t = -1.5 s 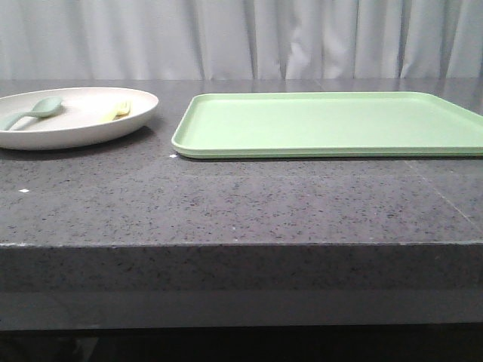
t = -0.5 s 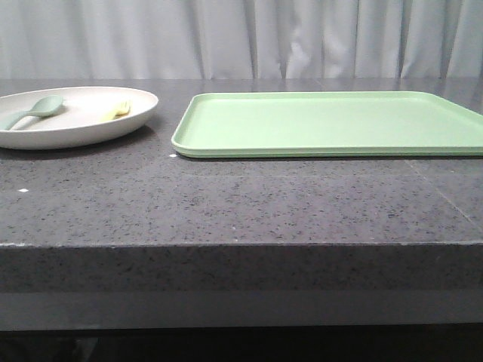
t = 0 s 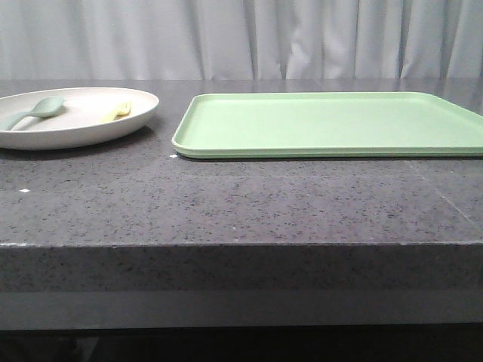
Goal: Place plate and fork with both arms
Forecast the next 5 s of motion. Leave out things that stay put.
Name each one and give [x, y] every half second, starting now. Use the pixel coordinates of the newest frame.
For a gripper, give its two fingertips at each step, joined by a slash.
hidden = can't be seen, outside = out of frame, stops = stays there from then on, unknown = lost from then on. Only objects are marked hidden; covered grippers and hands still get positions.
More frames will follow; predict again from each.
pale pink plate: [66, 118] [66, 118] [66, 118] [66, 118] [66, 118] [66, 118] [66, 118] [66, 118] [69, 117] [78, 111] [106, 92]
yellow fork: [113, 113] [113, 113] [113, 113] [113, 113] [113, 113] [113, 113] [113, 113] [113, 113] [115, 113] [123, 110] [153, 92]
mint green spoon: [29, 113] [29, 113] [29, 113] [29, 113] [29, 113] [29, 113] [29, 113] [29, 113] [31, 113] [43, 104] [76, 84]
robot's left gripper: outside outside outside outside outside outside outside outside outside outside [21, 82]/[23, 80]

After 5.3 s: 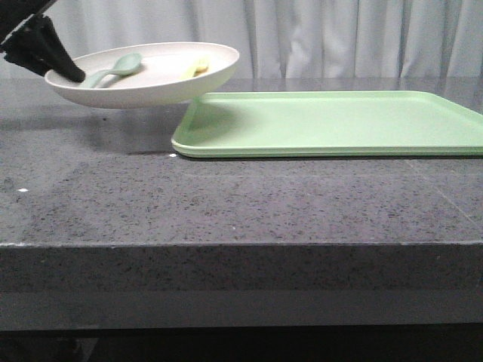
pale pink plate: [143, 75] [215, 90] [287, 104] [330, 113] stops
yellow fork: [192, 70] [258, 86] [324, 103] [363, 113] stops
mint green spoon: [111, 72] [178, 86] [246, 99] [284, 108] stops
robot's left gripper: [67, 78]/[69, 76] [166, 78]/[167, 77] [226, 107]/[228, 105] [234, 112]/[251, 101] [209, 42]/[231, 33] outside outside outside outside outside outside
robot's right gripper: outside outside outside outside outside outside outside outside [403, 15]/[439, 17] [375, 63]/[412, 62] [354, 77]/[387, 78]

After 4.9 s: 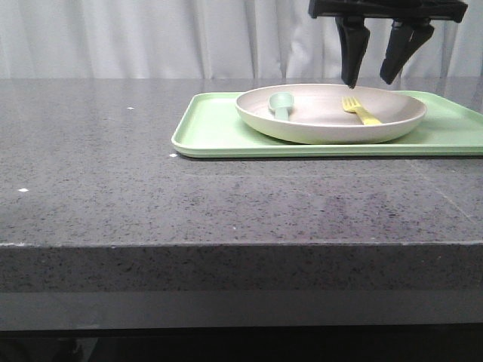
yellow fork: [364, 115] [364, 115] [363, 115] [362, 107] [380, 60] [447, 40] [452, 89] [454, 112] [457, 117] stops
robot's right gripper: [355, 72]/[388, 73] [352, 97]/[384, 97] [353, 109]/[376, 109] [357, 108]/[370, 109] [368, 46]/[381, 46] [453, 37]/[467, 39] [449, 94]/[463, 96] [445, 102]/[463, 104] [441, 96]/[465, 99] [429, 22]/[454, 25] outside

